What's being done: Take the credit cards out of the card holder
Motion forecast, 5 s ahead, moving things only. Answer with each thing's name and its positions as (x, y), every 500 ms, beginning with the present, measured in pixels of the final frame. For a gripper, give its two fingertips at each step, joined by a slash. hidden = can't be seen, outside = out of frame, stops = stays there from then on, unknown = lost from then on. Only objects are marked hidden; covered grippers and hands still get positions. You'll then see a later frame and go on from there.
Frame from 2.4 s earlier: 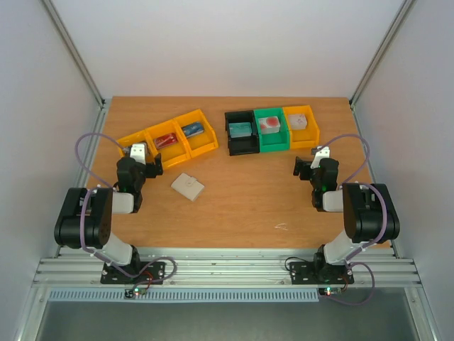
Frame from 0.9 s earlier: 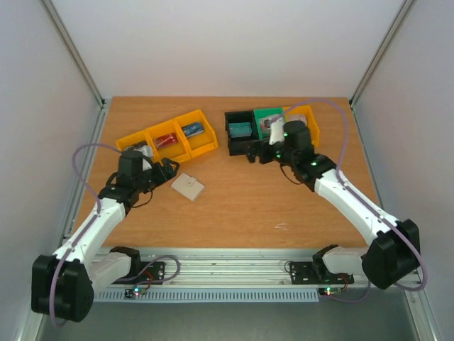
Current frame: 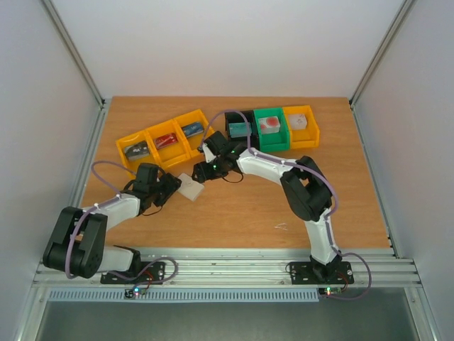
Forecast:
beige card holder: (188, 187) (189, 187) (189, 186) (192, 183) (198, 165) (200, 161) (202, 160) (201, 153) (196, 144) (191, 135) (192, 134)
robot's left gripper: (171, 192)/(181, 181) (174, 188)/(183, 180) (178, 181)/(183, 177) (185, 177)/(186, 177) (191, 151)/(192, 151) (191, 152)/(191, 152) (190, 155)/(195, 168) (201, 168)/(202, 170) (191, 148)/(192, 149) stops
robot's right gripper: (193, 180)/(203, 171) (190, 188)/(197, 182) (190, 189)/(194, 186) (194, 188)/(201, 182) (214, 159)/(222, 137) (205, 157)/(205, 152) (207, 157)/(207, 154) (210, 158)/(209, 151) (210, 142)/(217, 131) (187, 139)/(194, 131) (193, 138)/(195, 137)

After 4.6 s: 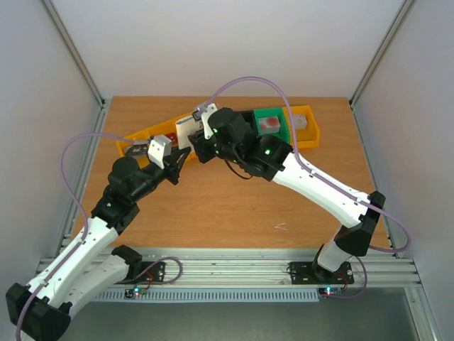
beige card holder: (190, 133) (192, 135) (198, 144) (206, 157) (213, 170) (215, 171) (215, 169) (215, 166) (214, 169) (217, 163) (219, 151)
robot's left gripper: (189, 147)/(190, 148) (189, 150)/(191, 150) (200, 159)/(201, 160) (206, 169)/(207, 171) (209, 178)/(209, 180) (209, 173)/(209, 175) (209, 174)/(209, 176) (209, 176)/(209, 177) (209, 178)/(209, 179) (207, 160)/(213, 182) (200, 147)/(215, 168)
robot's right gripper: (189, 137)/(194, 131) (200, 137)/(200, 137) (215, 146)/(219, 140) (222, 164)/(227, 144) (229, 184)/(231, 150) (239, 193)/(239, 158) (228, 173)/(231, 146) (230, 171)/(233, 146) (223, 175)/(223, 159) (222, 163)/(222, 162) (220, 153)/(221, 152)

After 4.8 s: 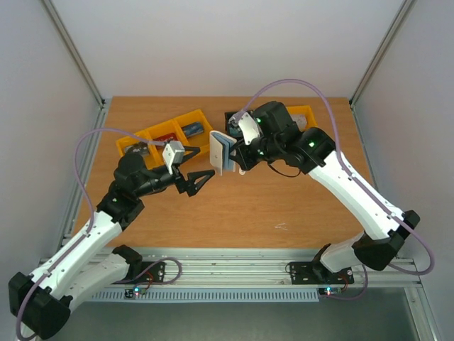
beige card holder: (223, 153) (215, 152) (210, 159) (205, 166) (202, 170) (201, 169) (203, 168) (211, 163) (209, 163) (206, 171) (205, 172)
blue credit card: hidden hidden hidden hidden (208, 173) (208, 171) (211, 171) (219, 164) (217, 165) (213, 173) (212, 175)
robot's left gripper: (201, 149)/(215, 171) (198, 147)/(210, 159) (196, 150)/(201, 154) (191, 154)/(196, 159) (196, 165)/(196, 165) (196, 166)/(196, 166) (196, 165)/(196, 166) (178, 150)/(188, 156) (207, 168)/(211, 175) (206, 172)/(209, 179) (204, 171)/(206, 181)
robot's right gripper: (225, 154)/(225, 152) (216, 152)/(216, 151) (216, 153)/(216, 152) (216, 167)/(217, 166) (228, 180)/(230, 160) (220, 178)/(223, 153) (215, 166)/(215, 164) (232, 153)/(233, 152) (216, 163)/(216, 161) (215, 170)/(215, 168) (215, 172)/(215, 170)

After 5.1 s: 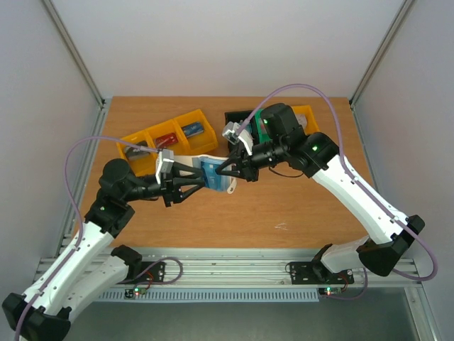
beige card holder: (204, 173) (204, 171) (205, 173) (207, 174) (207, 174) (207, 172) (206, 171) (217, 166) (231, 160) (228, 189) (225, 205)
blue credit card: (212, 175) (212, 175) (212, 177) (212, 178) (212, 178) (211, 177) (211, 176) (210, 173) (208, 166) (203, 160) (203, 159)
robot's left gripper: (203, 171)/(206, 180) (203, 167)/(205, 176) (208, 174)/(208, 174) (205, 175)/(205, 175) (205, 175)/(205, 175) (204, 174)/(204, 174) (204, 172)/(204, 172) (205, 171)/(205, 171) (203, 168)/(203, 168) (197, 159)/(197, 159) (198, 160)/(198, 160)
robot's right gripper: (215, 172)/(215, 170) (218, 172)/(217, 170) (218, 172)/(218, 170) (222, 180)/(220, 169) (223, 174)/(223, 172) (227, 177)/(227, 169) (222, 169)/(222, 167) (228, 167)/(228, 166) (244, 160)/(244, 159) (238, 180)/(239, 180) (238, 197)/(243, 196)

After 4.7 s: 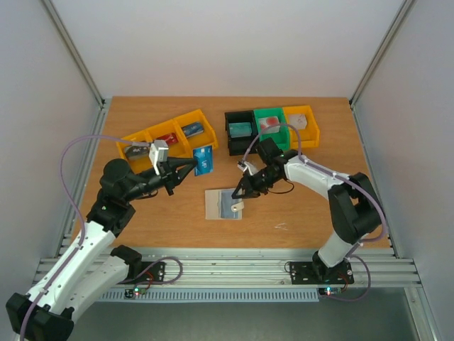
blue credit card: (203, 160) (203, 157) (202, 155) (206, 158) (211, 163) (217, 167) (210, 167) (200, 164) (189, 162) (192, 148) (196, 133)
robot's left gripper: (197, 160)/(197, 160) (199, 159)/(199, 159) (195, 154)/(195, 154) (197, 159)/(197, 159) (176, 144)/(193, 176) (183, 158)/(196, 166) (198, 170)/(201, 173) (198, 167)/(198, 167) (183, 160)/(183, 160) (186, 146)/(186, 146) (198, 123)/(198, 123)
robot's right gripper: (233, 195)/(233, 195) (255, 180)/(265, 175) (218, 169)/(221, 149) (207, 162)/(207, 162) (236, 161)/(236, 161) (222, 172)/(222, 172) (209, 171)/(209, 171) (205, 175)/(205, 175) (242, 165)/(257, 158) (271, 147)/(290, 139) (289, 124)/(309, 117)

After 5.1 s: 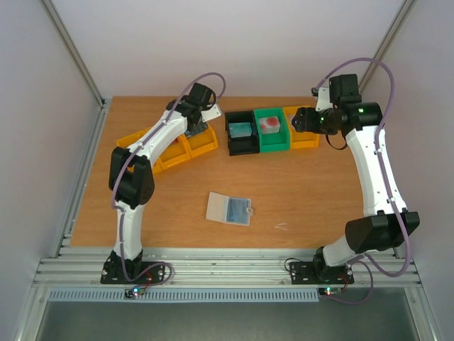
beige card holder: (228, 209) (228, 209) (228, 209) (228, 209) (228, 209) (228, 209) (228, 209) (228, 204) (227, 195) (227, 187) (224, 159)
robot's left gripper: (194, 120)/(194, 120) (191, 121)/(191, 121) (188, 119)/(188, 119) (188, 119)/(188, 119) (187, 117)/(190, 127) (186, 100)/(194, 116) (190, 136)/(205, 146) (202, 200)/(217, 201) (213, 207)/(224, 209) (222, 205)/(222, 205) (220, 160)/(220, 160)
robot's right gripper: (292, 123)/(311, 116) (296, 123)/(316, 116) (296, 123)/(316, 116) (296, 123)/(315, 117) (295, 124)/(313, 117) (293, 123)/(311, 116) (265, 136)/(278, 130) (241, 194)/(250, 192) (239, 206)/(246, 206) (234, 200)/(238, 200) (245, 160)/(252, 149)

